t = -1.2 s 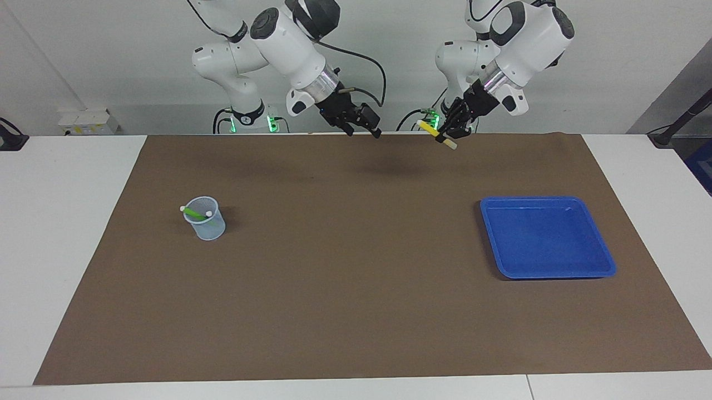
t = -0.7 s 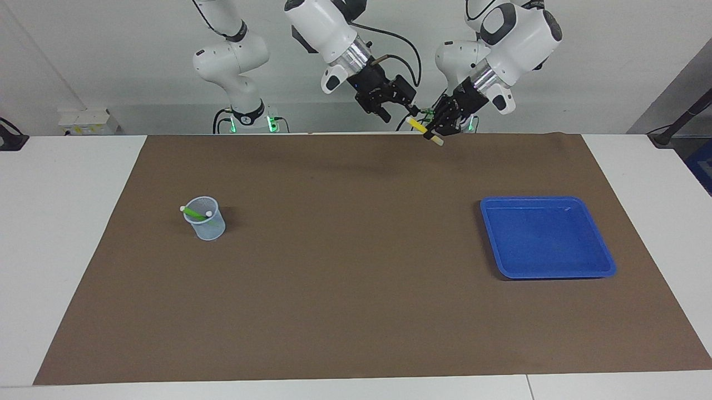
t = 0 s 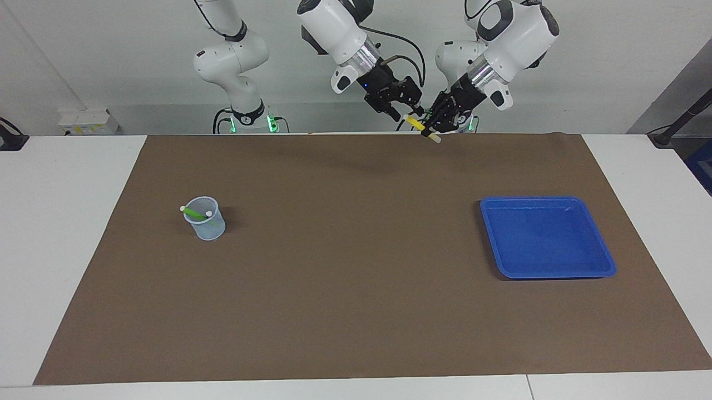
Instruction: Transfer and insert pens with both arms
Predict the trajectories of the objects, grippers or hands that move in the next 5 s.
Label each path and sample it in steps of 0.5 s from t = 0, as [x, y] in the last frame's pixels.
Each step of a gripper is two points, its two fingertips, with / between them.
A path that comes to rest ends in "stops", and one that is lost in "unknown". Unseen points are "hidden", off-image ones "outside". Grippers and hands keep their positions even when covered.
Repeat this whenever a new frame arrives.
yellow pen: [422, 129] [422, 129] [422, 128] [421, 128] [406, 134] [342, 149] [271, 154] [220, 173] [201, 201] [202, 204] [206, 212]
robot's left gripper: [424, 135]/[423, 131] [423, 134]/[423, 131] [423, 134]/[422, 130] [423, 135]/[421, 129] [429, 139]/[423, 118] [439, 138]/[440, 121] [475, 140]/[485, 128] [511, 134]/[528, 127] [526, 135]/[548, 127] [530, 143]/[557, 136] [531, 156]/[560, 149]
robot's right gripper: [400, 119]/[422, 114] [403, 121]/[419, 117] [410, 120]/[415, 119] [409, 121]/[414, 119] [389, 134]/[395, 132] [341, 147]/[347, 145] [268, 152]/[273, 149] [207, 172]/[212, 168] [195, 194]/[199, 190] [195, 197]/[202, 188] [174, 172]/[201, 149]

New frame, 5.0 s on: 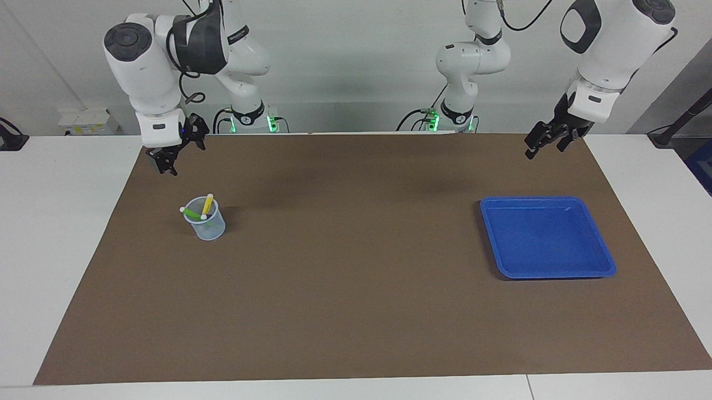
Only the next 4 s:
robot's left gripper: [531, 156]/[560, 149] [530, 160]/[560, 153] [532, 158]/[562, 151] [535, 154]/[570, 152] [543, 154]/[578, 149] stops
robot's right gripper: [174, 173]/[201, 150] [172, 157]/[205, 139] [179, 154]/[216, 140] [182, 155]/[221, 143] [186, 156]/[225, 143] [186, 155]/[225, 143] [183, 156]/[222, 144] [182, 157]/[221, 146] [175, 164]/[216, 152]

